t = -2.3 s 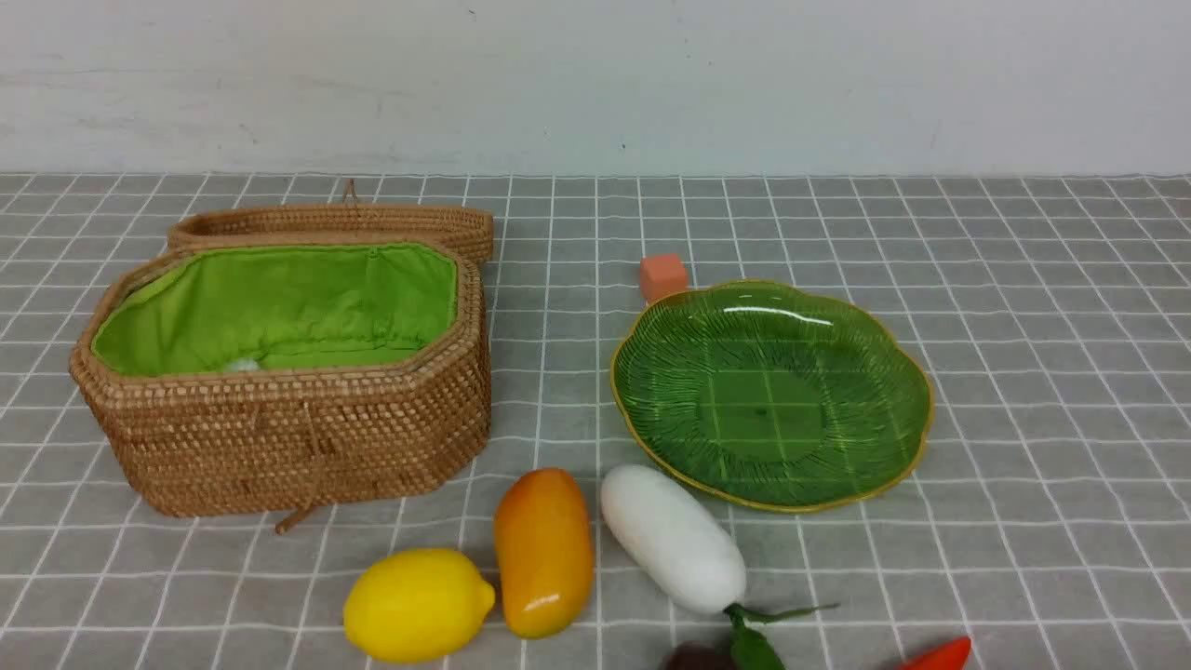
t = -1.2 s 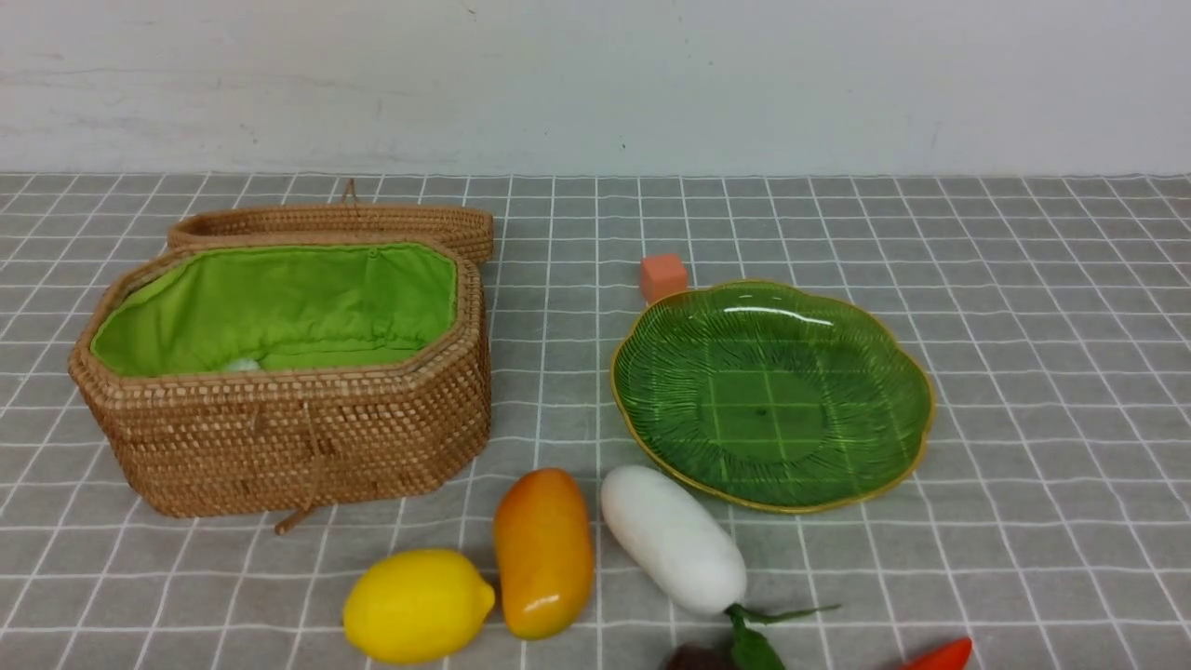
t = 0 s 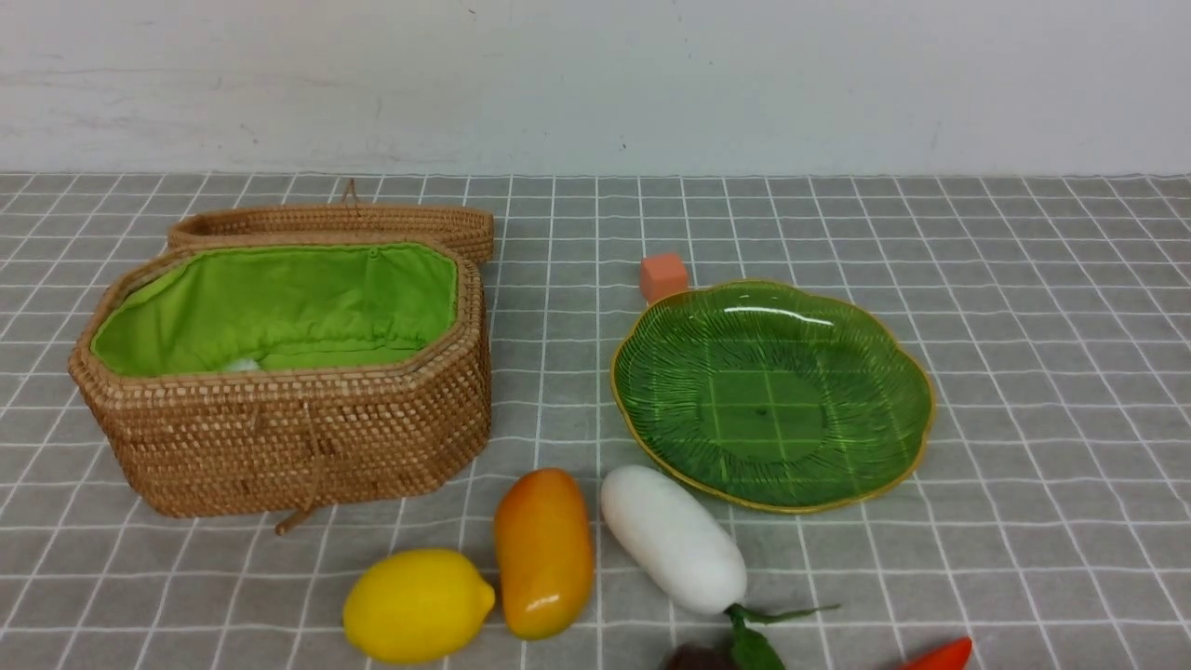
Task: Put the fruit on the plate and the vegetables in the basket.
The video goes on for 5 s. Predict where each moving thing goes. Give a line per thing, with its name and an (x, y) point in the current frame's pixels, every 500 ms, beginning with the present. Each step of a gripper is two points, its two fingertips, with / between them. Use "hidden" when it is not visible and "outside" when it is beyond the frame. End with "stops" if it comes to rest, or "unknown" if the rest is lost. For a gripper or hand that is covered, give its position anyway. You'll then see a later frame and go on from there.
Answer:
dark purple eggplant: hidden hidden hidden hidden hidden hidden hidden hidden hidden (323, 599) (263, 309)
robot's left gripper: outside outside outside outside outside (316, 668)/outside outside outside outside (267, 542)/(278, 614) (191, 200)/(217, 258)

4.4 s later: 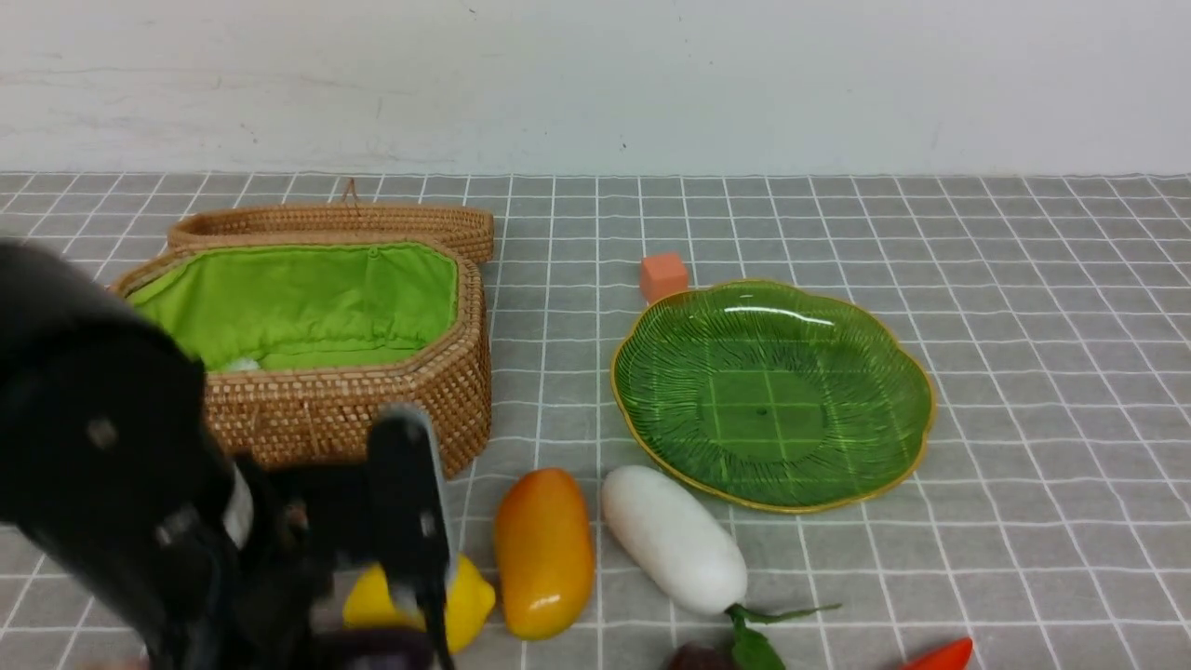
dark purple eggplant: (335, 657) (275, 367) (301, 299) (368, 363) hidden (368, 363) hidden (368, 363) hidden (368, 363) (368, 363)
yellow lemon: (417, 605) (417, 605) (417, 605) (417, 605) (415, 603) (425, 573) (556, 461) (794, 335) (831, 402) (801, 344) (782, 329)
robot's left gripper: (289, 640)/outside (163, 206)/(193, 265) (268, 260)/(296, 308) (218, 313)/(292, 396) (367, 527)/(399, 620) (384, 572)/(408, 650) (562, 371)/(620, 420) (764, 346)/(832, 368) (775, 369)/(856, 398) (640, 383)/(645, 390) outside

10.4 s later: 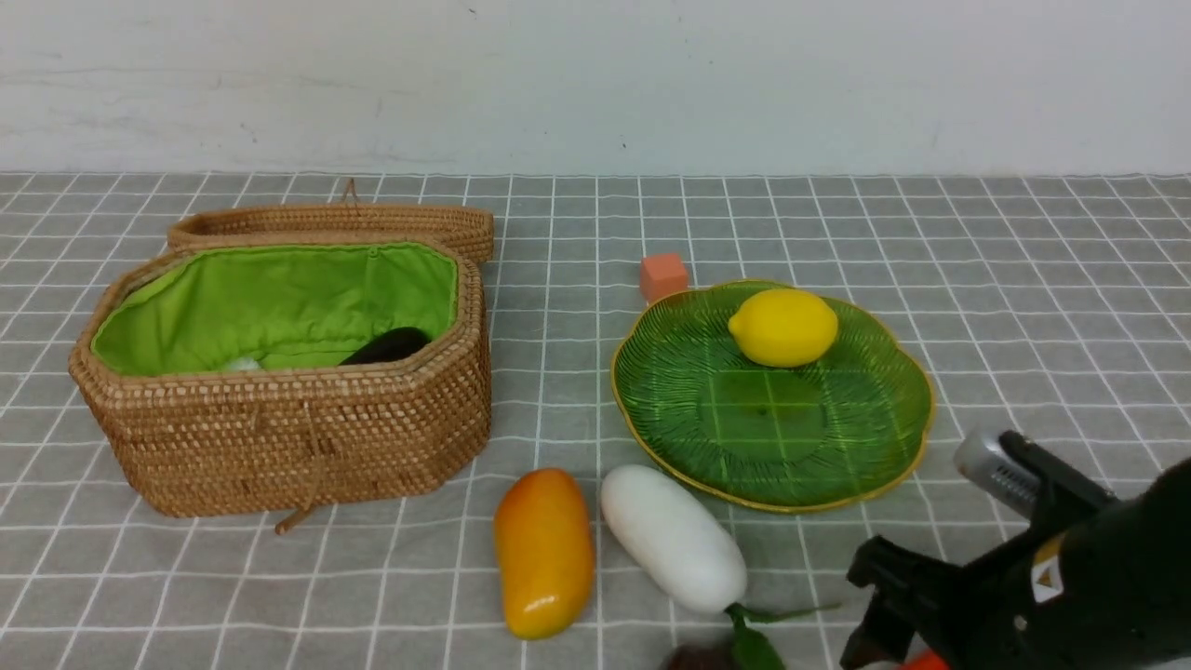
orange carrot with leaves: (925, 663) hidden (888, 543) (549, 206) (367, 238) (276, 353) (270, 361) stops
orange mango: (545, 553) (545, 553) (545, 553) (545, 553) (545, 553) (545, 553) (545, 553) (543, 556) (541, 536) (645, 339) (728, 359)
robot's right gripper: (848, 658)/outside outside (846, 526)/(896, 526) (500, 131)/(540, 126) (301, 160)/(357, 138) (392, 218)/(461, 161) (540, 395)/(619, 362) (502, 571)/(588, 552) (489, 582)/(569, 561) (669, 314)/(741, 309) (691, 357)/(776, 350)

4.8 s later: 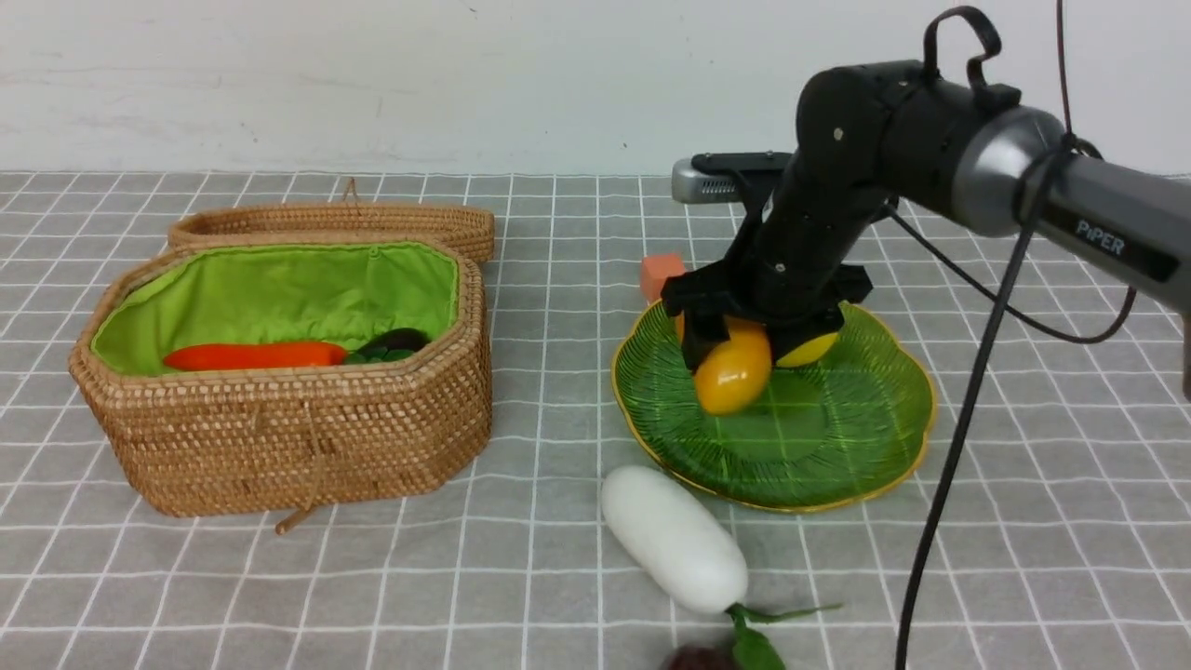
orange mango: (724, 352) (735, 374) (726, 380) stops
white radish with leaves: (679, 547) (679, 547) (679, 547) (668, 551) (473, 257) (357, 199) (292, 333) (303, 335) stops
dark round plum: (700, 668) (700, 668) (700, 668) (700, 668) (700, 668) (700, 668) (696, 668) (696, 668) (696, 668) (712, 641) (789, 507)
robot's right gripper: (694, 358)/(766, 351) (711, 336)/(793, 322) (669, 567)/(741, 528) (643, 595)/(699, 558) (457, 307)/(513, 278) (328, 244)/(391, 217) (377, 309)/(449, 263) (625, 560)/(699, 496) (633, 629)/(742, 645) outside (658, 548)/(738, 562)

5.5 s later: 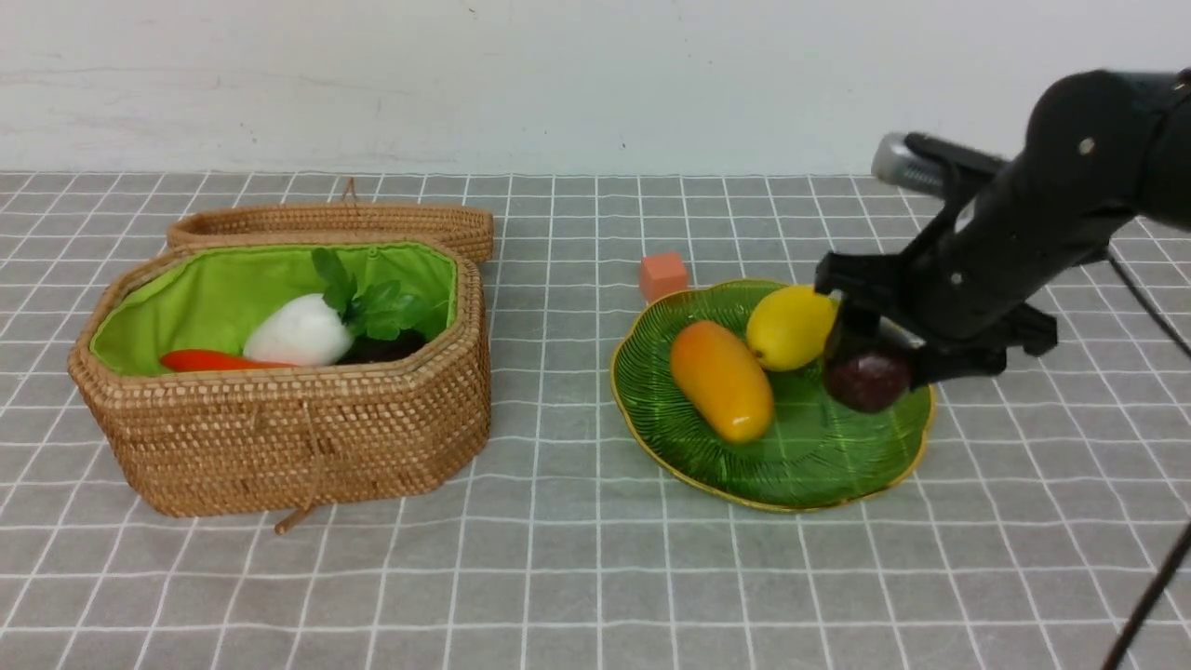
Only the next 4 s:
dark round plum: (867, 372) (815, 404) (818, 387) (847, 409) stops
robot's right gripper: (831, 353)/(903, 372) (810, 382)/(904, 408) (1054, 339)/(1066, 341) outside outside outside outside stops

